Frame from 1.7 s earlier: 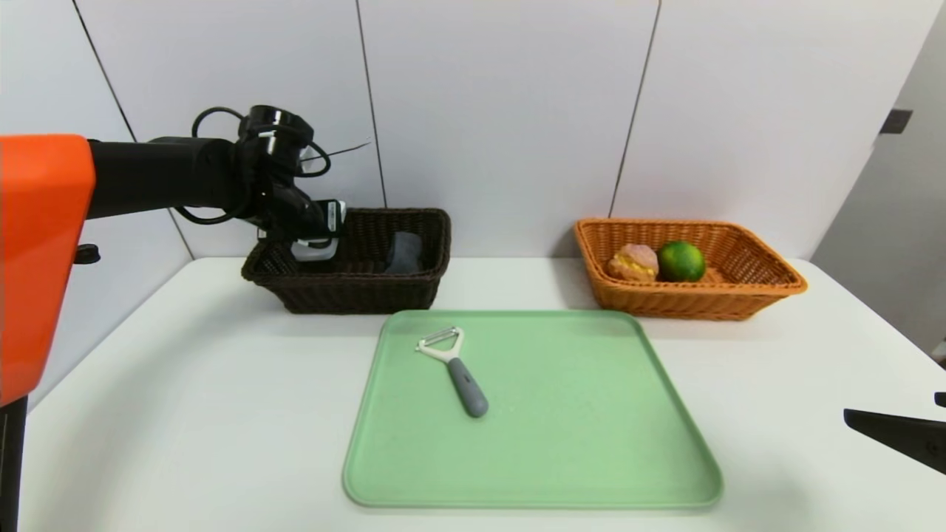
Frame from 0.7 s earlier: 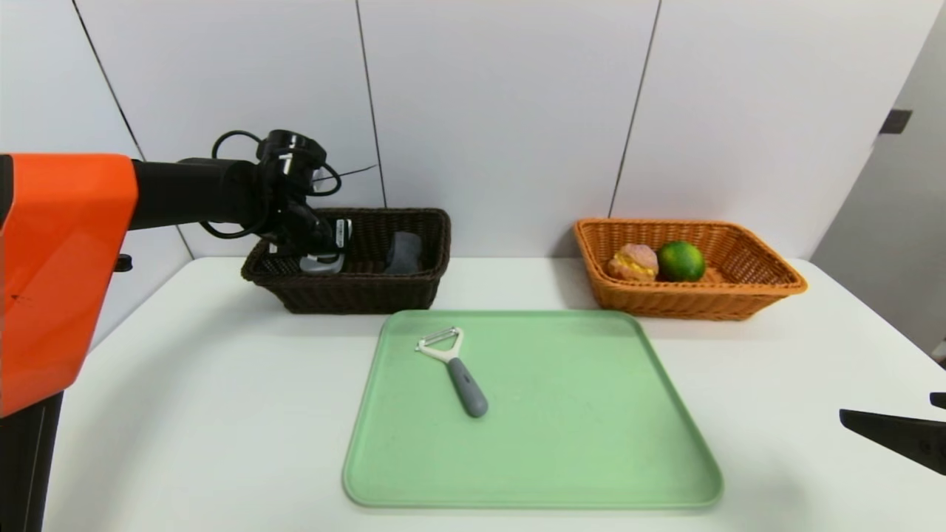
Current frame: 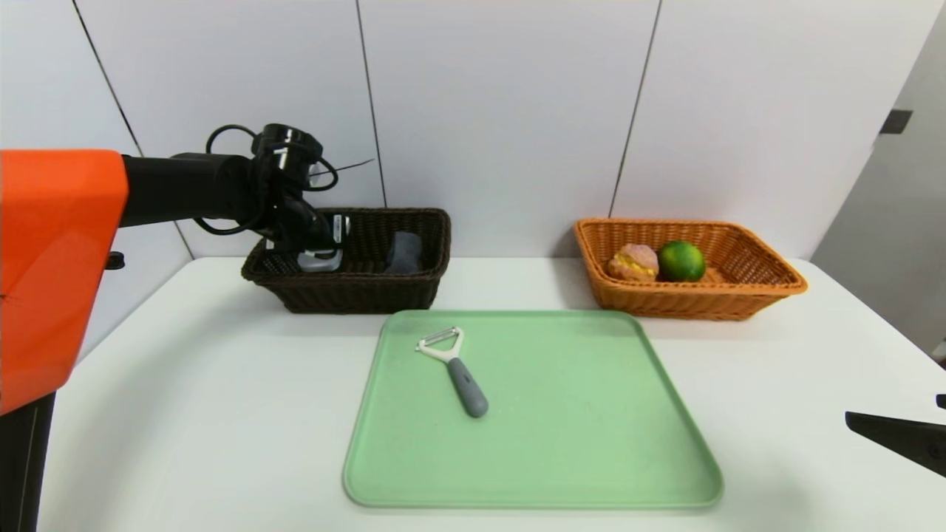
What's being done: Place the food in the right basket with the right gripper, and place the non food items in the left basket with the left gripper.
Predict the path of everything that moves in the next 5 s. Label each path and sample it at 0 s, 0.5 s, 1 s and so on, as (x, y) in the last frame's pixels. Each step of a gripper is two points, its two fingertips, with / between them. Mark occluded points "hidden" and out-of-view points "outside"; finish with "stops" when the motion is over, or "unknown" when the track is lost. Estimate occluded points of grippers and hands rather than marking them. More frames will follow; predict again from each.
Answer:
robot's left gripper: (310, 247)/(346, 243) (303, 238)/(353, 233) (349, 229)/(423, 223) (396, 363)/(493, 340) (425, 383)/(514, 361) (439, 385)/(519, 366) (427, 386)/(503, 372) (429, 389)/(503, 378) (430, 389)/(504, 379) (428, 384)/(501, 376) (437, 383)/(488, 378)
robot's right gripper: (855, 422)/(943, 404) (869, 428)/outside (868, 432)/outside (861, 448)/outside (857, 454)/(942, 441) (866, 489)/outside (871, 477)/outside (838, 419)/(915, 404) (829, 429)/(905, 414) (827, 438)/(904, 422) (829, 442)/(905, 426)

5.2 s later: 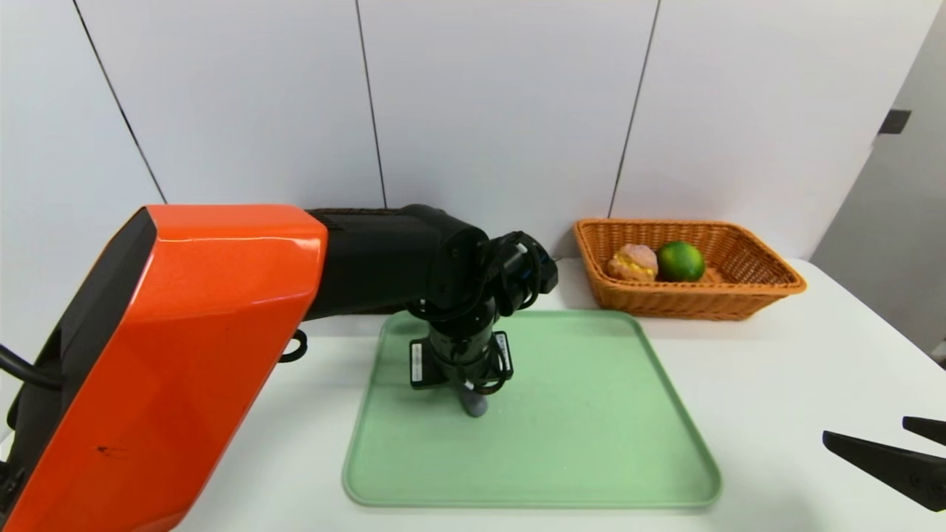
gray and white peeler: (458, 372) (462, 381) (442, 312) (420, 239) (387, 191) (345, 212) (348, 231) (349, 245) (351, 257) (354, 260) (357, 263)
robot's left gripper: (445, 383)/(481, 379) (462, 380)/(472, 379) (506, 376)/(517, 376) (490, 242)/(502, 239) (365, 186)/(375, 182) (339, 213)/(348, 210) (343, 226)/(351, 223) (345, 235)/(353, 233) (345, 247)/(353, 244) (332, 254)/(364, 242) (301, 202)/(354, 184)
robot's right gripper: (829, 442)/(905, 426) (829, 442)/(905, 425) (828, 442)/(905, 425) (822, 438)/(899, 424) (813, 420)/(890, 409) (817, 417)/(895, 407) (821, 417)/(899, 407) (819, 416)/(898, 405) (817, 414)/(895, 403) (812, 417)/(890, 405) (817, 359)/(894, 349)

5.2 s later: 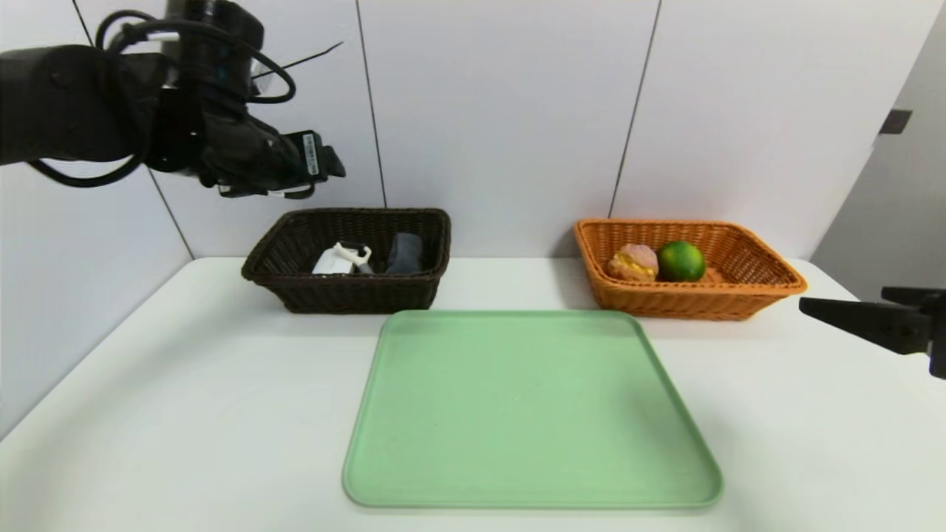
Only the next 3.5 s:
robot's left gripper: (275, 184)/(339, 172) (141, 185)/(238, 186) outside/(31, 277) outside outside outside outside outside
robot's right gripper: (805, 308)/(883, 296) (726, 194)/(808, 183) (772, 197)/(866, 186) (937, 302)/outside outside outside outside outside

